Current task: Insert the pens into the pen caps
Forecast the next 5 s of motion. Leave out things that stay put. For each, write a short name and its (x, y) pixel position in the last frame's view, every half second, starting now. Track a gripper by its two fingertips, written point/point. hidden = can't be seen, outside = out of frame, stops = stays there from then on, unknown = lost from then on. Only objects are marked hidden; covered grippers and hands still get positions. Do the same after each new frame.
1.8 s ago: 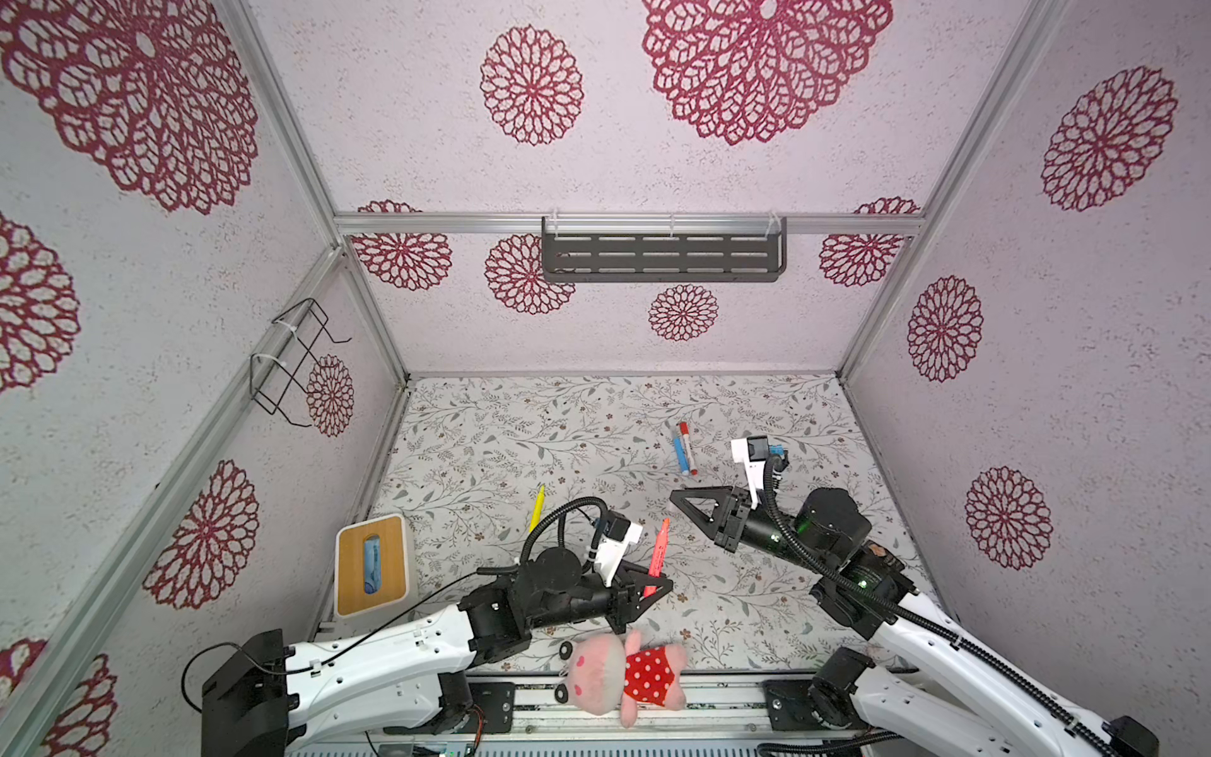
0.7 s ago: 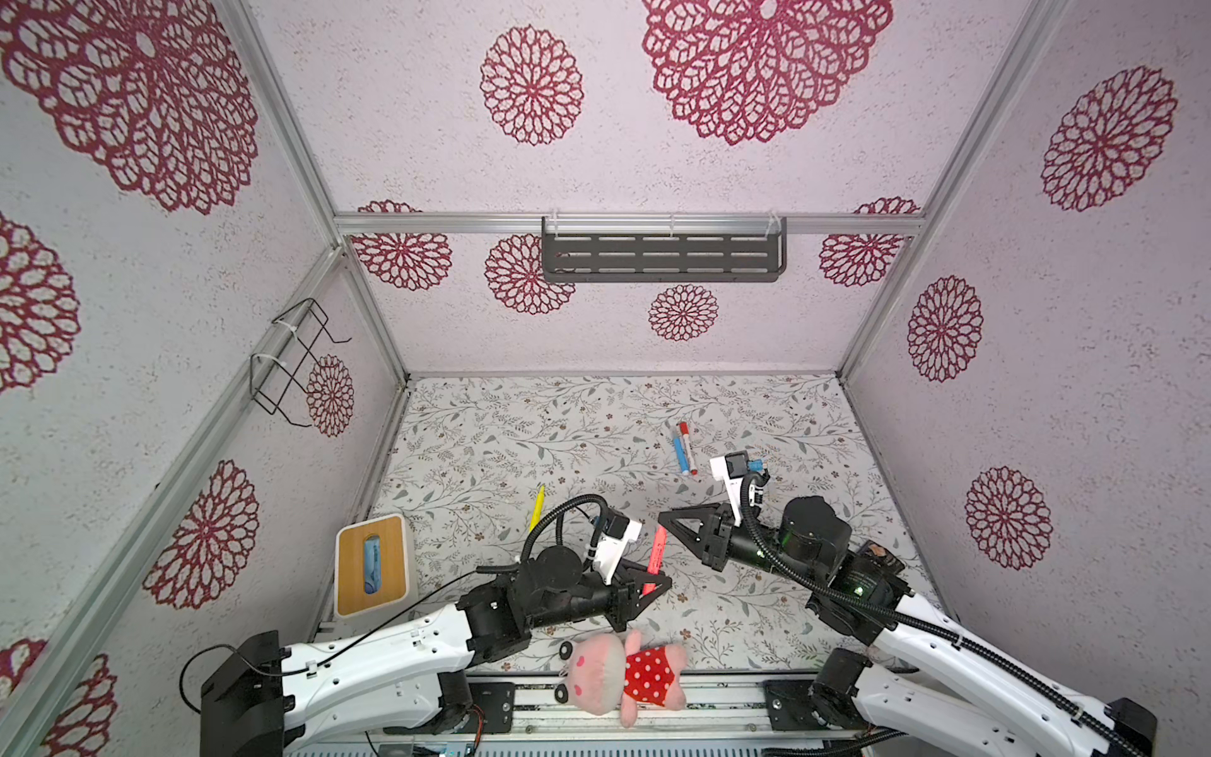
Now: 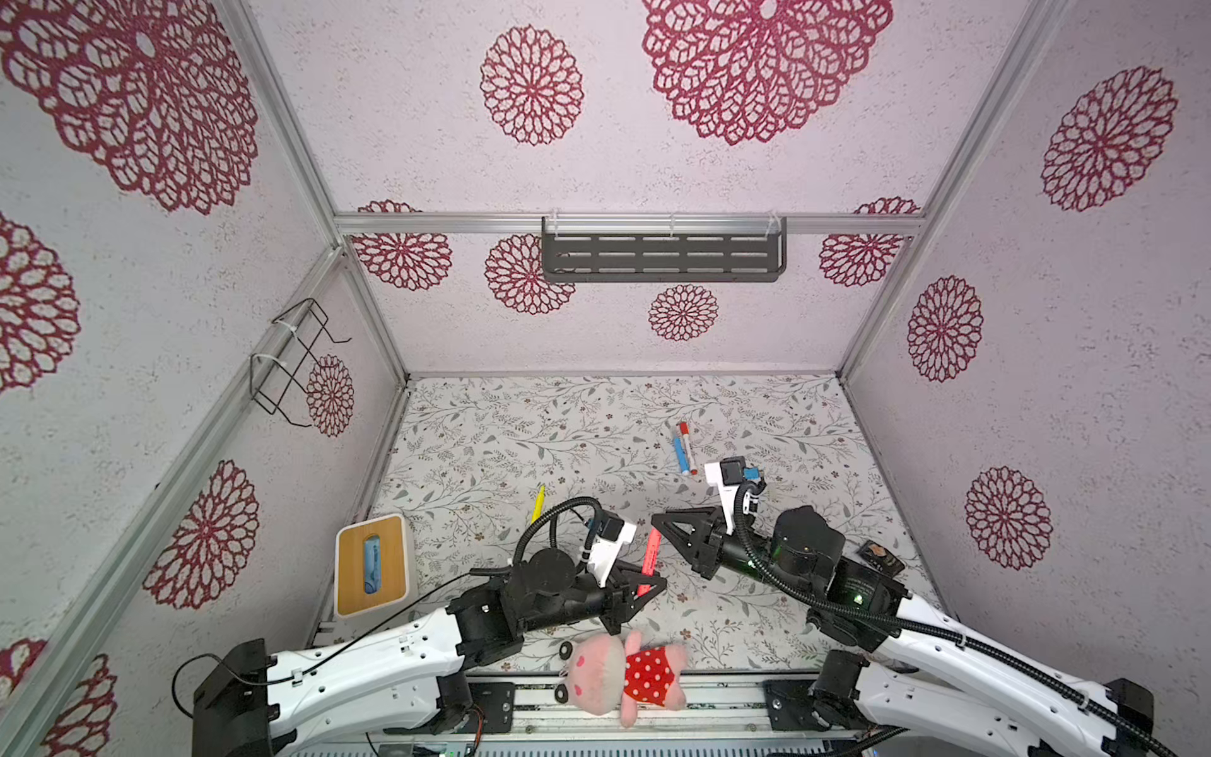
robot's right gripper: (652, 521)/(655, 518) (643, 537)/(653, 526) (664, 538)/(677, 525) (668, 496)/(686, 485) (658, 484)/(677, 476) (647, 493)/(661, 485) (641, 495)/(656, 487) (639, 496)/(649, 491) (638, 496)/(643, 494) (631, 507)/(635, 504) (624, 508)/(628, 506)

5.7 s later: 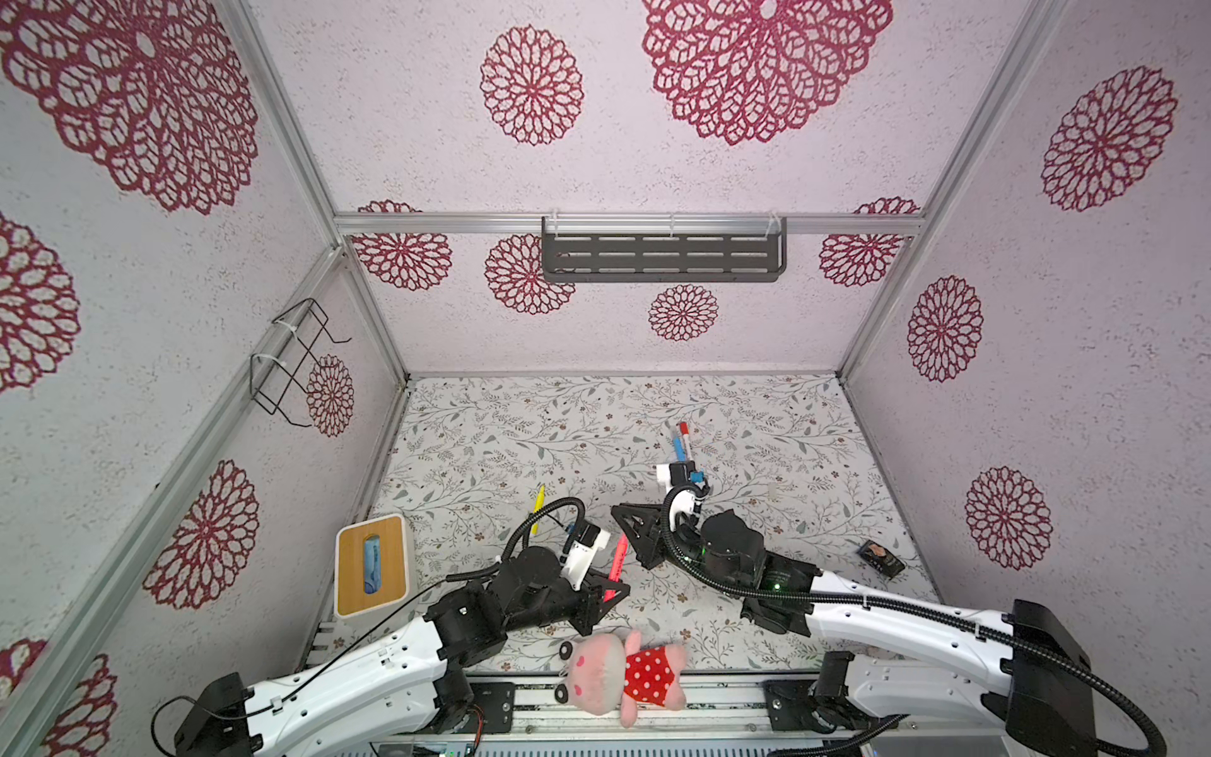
pink highlighter pen: (617, 566) (613, 572) (607, 575) (600, 567) (586, 518) (586, 519) (604, 530) (608, 530) (609, 530) (625, 520) (660, 505)
clear pen cap: (626, 536) (624, 541) (619, 545) (608, 536) (585, 484) (585, 485) (604, 496) (607, 496) (609, 496) (627, 487) (664, 474)
robot's left gripper: (621, 580)/(627, 585) (617, 587)/(622, 591) (609, 590)/(615, 594) (606, 592)/(611, 596) (597, 530)/(603, 533) (601, 536)/(607, 539) (617, 547)/(622, 551) (620, 548)/(626, 552) (622, 550)/(627, 553) (616, 545)/(635, 556) (605, 541)/(627, 553)
robot's right gripper: (612, 516)/(616, 514) (612, 525)/(617, 523) (606, 529)/(611, 527) (603, 530)/(608, 528) (634, 542)/(651, 529) (633, 557)/(650, 541) (613, 534)/(632, 519) (600, 540)/(617, 527) (599, 536)/(605, 531) (606, 530)/(610, 526) (649, 502)/(655, 500)

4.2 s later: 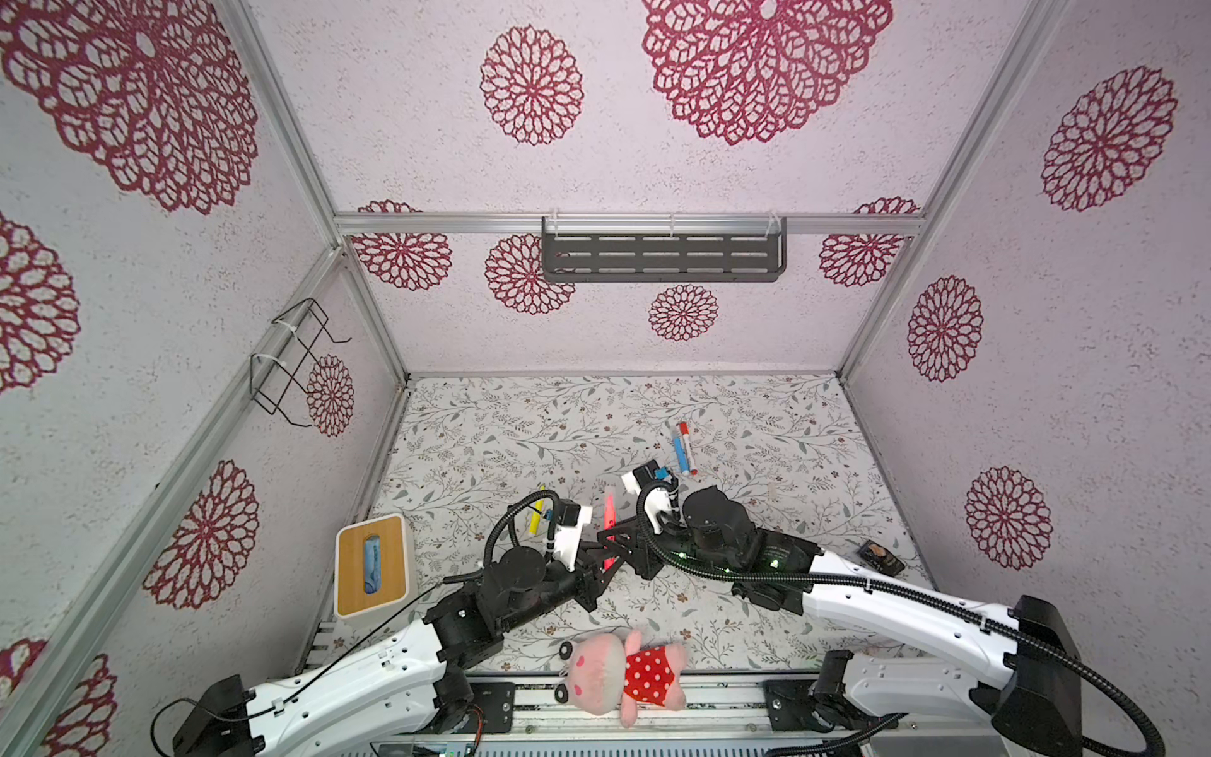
pink highlighter pen: (609, 530) (636, 514) (678, 499) (702, 488) (708, 469) (706, 456) (706, 452) stops
clear pen cap: (609, 496) (639, 482) (683, 470) hidden hidden hidden hidden hidden hidden hidden hidden
robot's left gripper: (622, 549)/(628, 553) (611, 543)/(632, 555) (601, 540)/(623, 551) (585, 540)/(609, 548) (576, 538)/(600, 546) (565, 540)/(589, 547) (561, 540)/(584, 548) stops
robot's right gripper: (599, 536)/(604, 532) (623, 517)/(628, 514) (670, 494)/(676, 493) (699, 481)/(705, 482) (703, 461)/(710, 462) (701, 452)/(707, 452) (702, 447)/(707, 446) stops

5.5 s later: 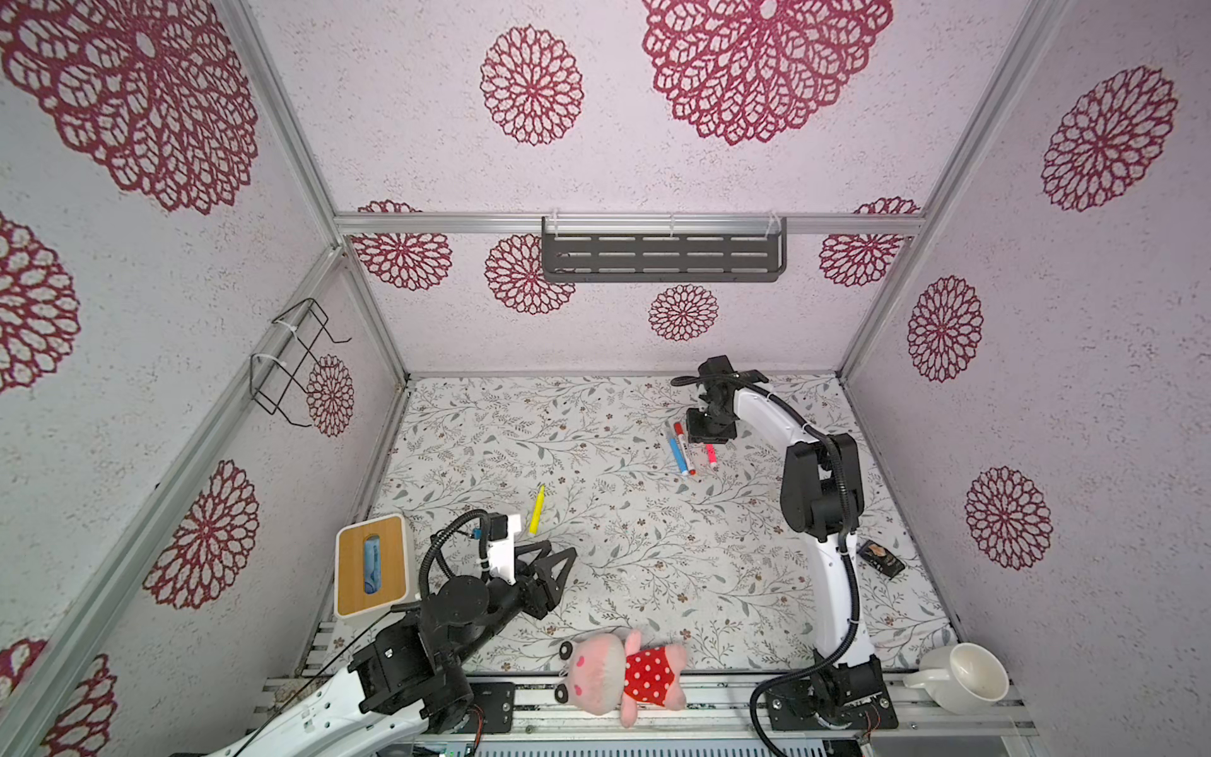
clear pen cap: hidden hidden hidden (715, 430) (697, 430) (685, 430) stops
robot's left gripper: (552, 546)/(576, 553) (552, 547)/(576, 554) (551, 548)/(575, 555) (548, 548)/(573, 555) (549, 548)/(573, 555) (548, 548)/(572, 555) (544, 549)/(569, 556) (537, 523)/(569, 523) (531, 517)/(560, 511) (531, 515)/(558, 510) (525, 522)/(549, 517)
robot's right gripper: (691, 438)/(705, 439) (703, 440)/(718, 441) (734, 434)/(749, 436) (732, 435)/(745, 436) (719, 439)/(731, 440) (698, 443)/(709, 443) (700, 438)/(713, 439) (706, 411)/(722, 412) (699, 461)/(716, 460) (707, 504)/(725, 504) (706, 515)/(724, 515)

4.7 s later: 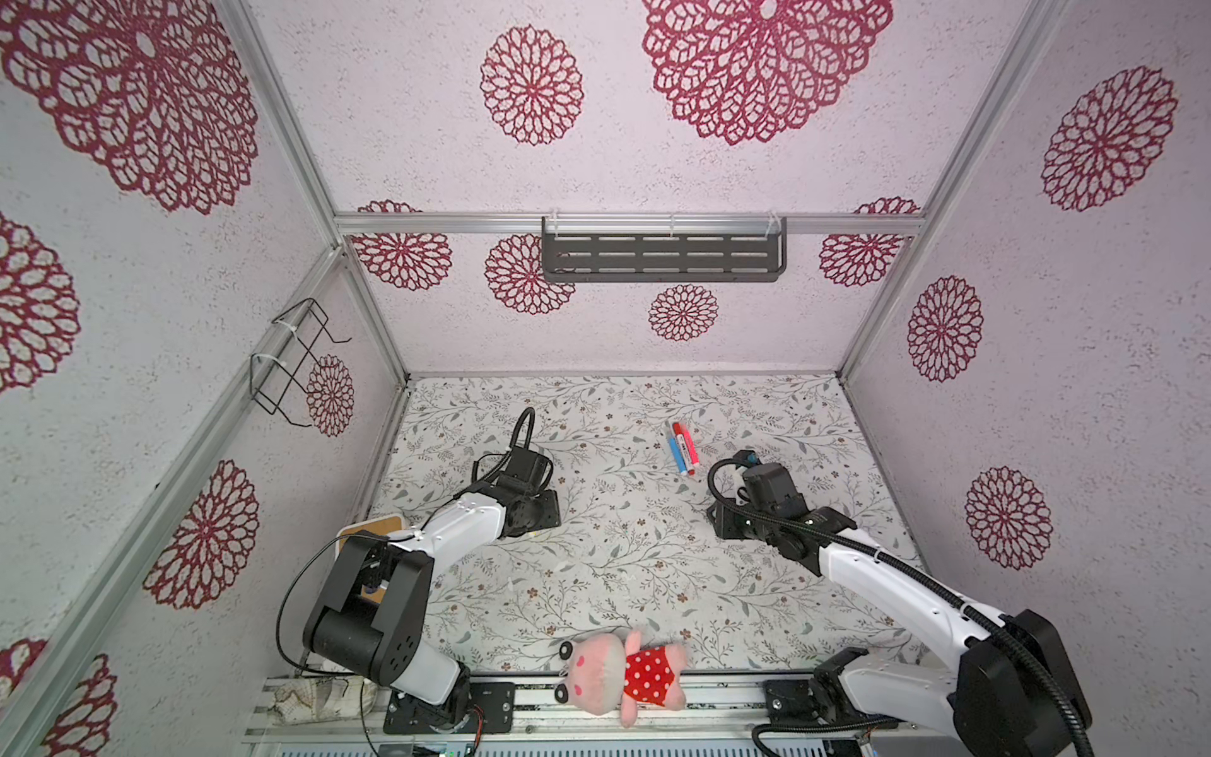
yellow highlighter pen: hidden hidden hidden hidden hidden (564, 507) (595, 504) (610, 507) (617, 509) (624, 510) (629, 511)
robot's left gripper: (529, 518)/(555, 513) (526, 523)/(548, 519) (529, 525)/(545, 522) (530, 525)/(542, 523) (538, 523)/(545, 522) (561, 521)/(568, 521) (592, 518)/(598, 520) (607, 524)/(614, 526) (614, 525)/(620, 527) (620, 524)/(626, 526) (624, 524)/(630, 527)
robot's right gripper: (709, 512)/(727, 513) (705, 512)/(723, 513) (704, 510)/(721, 511) (705, 505)/(723, 507) (708, 501)/(726, 503) (697, 496)/(714, 497) (660, 502)/(671, 501) (636, 511)/(646, 509) (625, 508)/(633, 505) (614, 510)/(622, 508) (612, 509)/(617, 507)

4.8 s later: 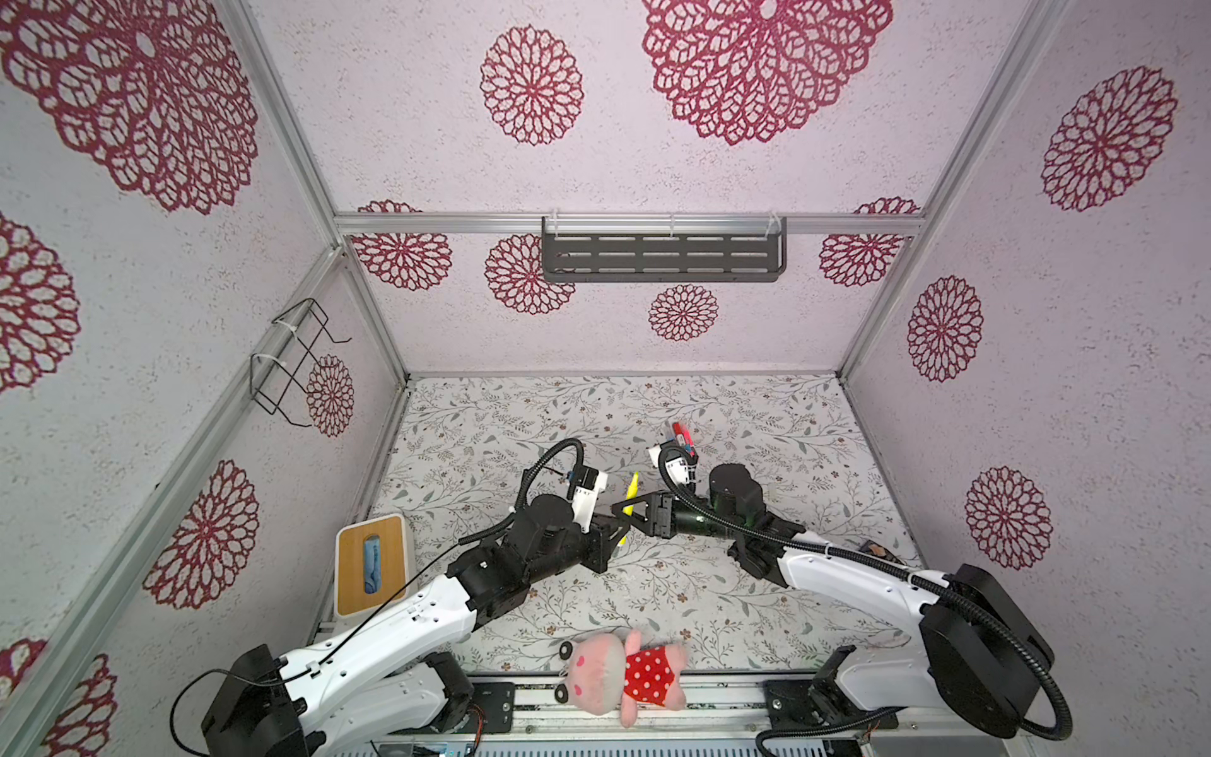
yellow highlighter pen: (628, 511) (630, 511) (633, 511) (628, 512) (613, 516) (599, 520) (587, 534) (585, 556) (588, 562) (594, 564) (600, 562)
robot's left gripper: (623, 524)/(629, 526) (625, 525)/(631, 528) (626, 528)/(645, 537) (634, 534)/(641, 537) (629, 528)/(635, 531) (601, 536)/(607, 539) (589, 554)/(596, 556) (586, 580)/(592, 582) (592, 587)/(599, 589) stops
robot's right gripper: (612, 509)/(618, 507) (612, 508)/(615, 507) (615, 510)/(618, 509) (615, 513)/(618, 512) (620, 513)/(629, 509) (695, 480)/(715, 482) (750, 476)/(773, 483) (767, 469)/(785, 472) (769, 481)/(786, 484) (767, 490)/(781, 491) (769, 489)/(775, 489)

